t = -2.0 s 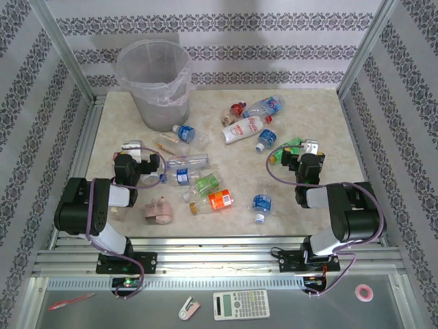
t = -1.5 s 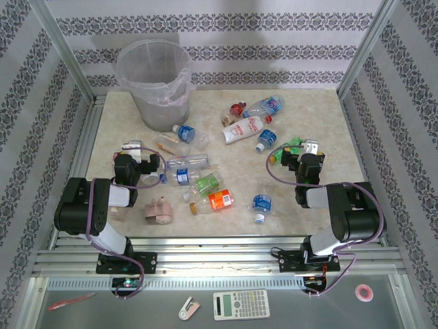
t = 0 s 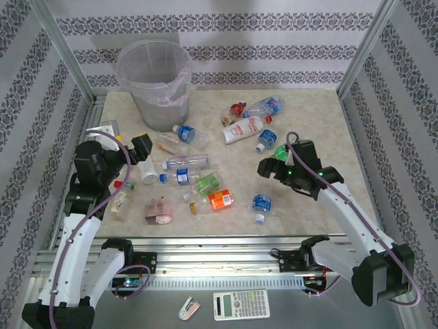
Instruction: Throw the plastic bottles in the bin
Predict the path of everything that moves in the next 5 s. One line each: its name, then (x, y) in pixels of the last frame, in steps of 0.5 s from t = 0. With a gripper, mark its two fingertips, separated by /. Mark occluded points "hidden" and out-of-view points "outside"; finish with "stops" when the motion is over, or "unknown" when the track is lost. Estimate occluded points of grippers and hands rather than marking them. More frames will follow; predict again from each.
clear bottle with blue label: (262, 201) (262, 201) (263, 201) (263, 199) (263, 189) (259, 170) (253, 164) (249, 163) (247, 163) stops
robot's left gripper: (122, 137)/(147, 135) (155, 149)/(178, 152) (170, 153)/(193, 158) (177, 146)/(199, 148) (186, 141)/(208, 141) (197, 134)/(218, 132) (215, 135)/(234, 133) (237, 145)/(253, 146) (240, 147)/(254, 148) (244, 147)/(253, 147) (244, 147)/(253, 147)
robot's right gripper: (262, 168)/(283, 176) (257, 193)/(280, 200) (255, 199)/(275, 204) (256, 197)/(269, 200) (255, 188)/(267, 190) (251, 164)/(263, 165) (243, 165)/(254, 163) (239, 164)/(250, 162) (237, 165)/(247, 163) (236, 165)/(246, 162) (232, 166)/(249, 161)

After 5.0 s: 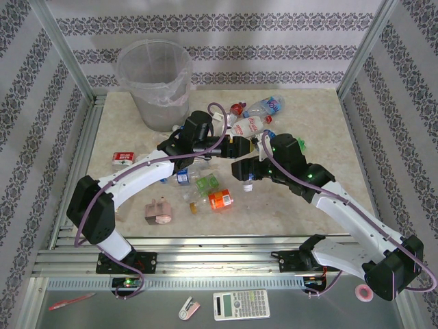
clear bottle with blue label: (246, 163) (244, 162) (234, 162) (224, 161) (196, 163) (162, 167) (152, 157) (143, 148) (133, 139) (138, 38) hidden
robot's left gripper: (244, 147)/(253, 147) (243, 146)/(251, 146) (237, 143)/(245, 143) (222, 146)/(231, 146) (191, 149)/(202, 147) (149, 156)/(160, 150) (128, 138)/(137, 129) (123, 134)/(132, 125) (117, 133)/(127, 124) (108, 36)/(123, 15) (96, 41)/(116, 22)
robot's right gripper: (232, 166)/(249, 161) (229, 169)/(248, 162) (231, 168)/(250, 163) (237, 165)/(257, 162) (238, 165)/(258, 163) (238, 166)/(257, 165) (238, 167)/(257, 165) (237, 165)/(257, 164) (235, 162)/(255, 161) (233, 159)/(253, 158) (252, 150)/(273, 156)

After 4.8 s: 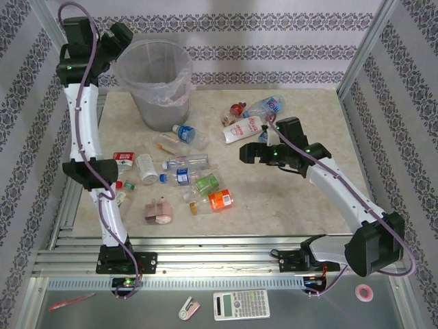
green bottle with yellow cap: (287, 151) (287, 151) (287, 151) (289, 152) (291, 154) (293, 155) (297, 148) (286, 138) (266, 138) (256, 141) (251, 143)
robot's left gripper: (110, 54)/(126, 34) (96, 52)/(120, 42) (138, 92)/(162, 91) (154, 104)/(180, 110) (165, 108)/(191, 116) (179, 113)/(205, 123) (196, 118)/(220, 130) (222, 137)/(244, 145) (239, 144)/(260, 150) (246, 146)/(262, 150) (249, 147)/(261, 150)
robot's right gripper: (241, 155)/(262, 156) (279, 142)/(297, 156) (293, 141)/(308, 158) (292, 143)/(306, 159) (291, 144)/(303, 158) (289, 149)/(298, 158) (293, 145)/(301, 154) (284, 124)/(292, 133) (258, 127)/(266, 134) (249, 132)/(257, 138) (246, 131)/(258, 140)

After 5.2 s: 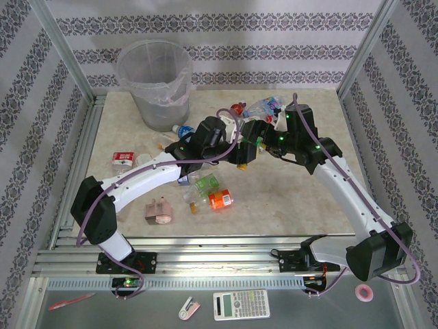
green bottle with yellow cap: (249, 143) (220, 146) (190, 149) (155, 95) (142, 66) (163, 74) hidden hidden hidden hidden hidden
clear bottle with blue label: (270, 136) (270, 136) (270, 136) (270, 136) (270, 136) (270, 136) (270, 136) (270, 136) (271, 138) (274, 140) (276, 145)
robot's left gripper: (245, 149)/(256, 151) (227, 152)/(239, 153) (187, 159)/(200, 156) (142, 165)/(155, 157) (125, 44)/(146, 27) (133, 75)/(158, 61) (146, 110)/(174, 107) (143, 129)/(172, 132) (148, 136)/(177, 140) (179, 135)/(206, 143) (206, 138)/(230, 146)
robot's right gripper: (242, 132)/(258, 143) (242, 132)/(259, 143) (248, 130)/(265, 142) (250, 133)/(266, 144) (250, 134)/(266, 145) (267, 136)/(284, 150) (269, 130)/(287, 142) (270, 124)/(285, 136) (270, 129)/(283, 139) (272, 133)/(281, 141) (275, 134)/(283, 142)

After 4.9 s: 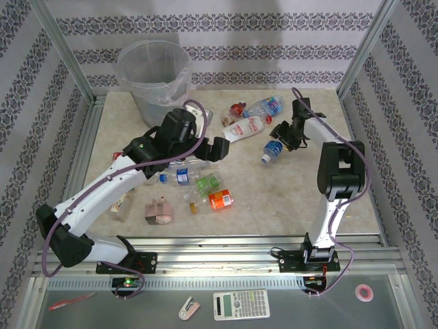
clear bottle with blue label: (276, 145) (274, 142) (263, 151) (251, 159) (244, 167) (243, 168) (239, 167) (214, 157) (168, 151) (147, 160) (142, 167)
robot's left gripper: (201, 136)/(226, 144) (218, 145)/(240, 152) (227, 154)/(245, 161) (230, 163)/(247, 168) (235, 169)/(250, 173) (240, 173)/(249, 176) (235, 172)/(245, 173) (211, 163)/(221, 162) (161, 158)/(172, 151) (143, 172)/(154, 163) (136, 179)/(147, 170)
robot's right gripper: (274, 138)/(283, 145) (271, 131)/(279, 139) (254, 140)/(264, 147) (246, 146)/(256, 152) (241, 154)/(251, 159) (240, 155)/(250, 160) (235, 152)/(254, 162) (237, 147)/(257, 159) (240, 145)/(261, 157) (242, 145)/(262, 155) (245, 145)/(265, 155)

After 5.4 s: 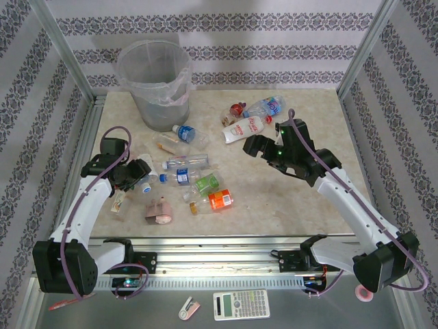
clear bottle with blue label: (140, 171) (140, 85) hidden hidden hidden hidden hidden hidden hidden hidden hidden
white bottle with red cap: (246, 129) (246, 129) (246, 129) (246, 129) (246, 129) (246, 129) (246, 129) (247, 136) (252, 143) (259, 147) (263, 149)
robot's left gripper: (135, 181)/(146, 172) (126, 98)/(137, 88) (127, 67)/(145, 50) (108, 53)/(131, 42) (117, 86)/(138, 80) (115, 112)/(138, 109) (114, 121)/(137, 117) (120, 131)/(142, 126) (126, 133)/(147, 129) (168, 147)/(189, 152) (211, 156)/(231, 165)
robot's right gripper: (247, 146)/(267, 157) (249, 145)/(269, 156) (253, 143)/(272, 155) (267, 132)/(286, 146) (265, 121)/(282, 136) (258, 117)/(273, 132) (248, 120)/(264, 133) (247, 127)/(263, 138) (254, 139)/(264, 145) (263, 146)/(268, 150) (259, 130)/(265, 134)

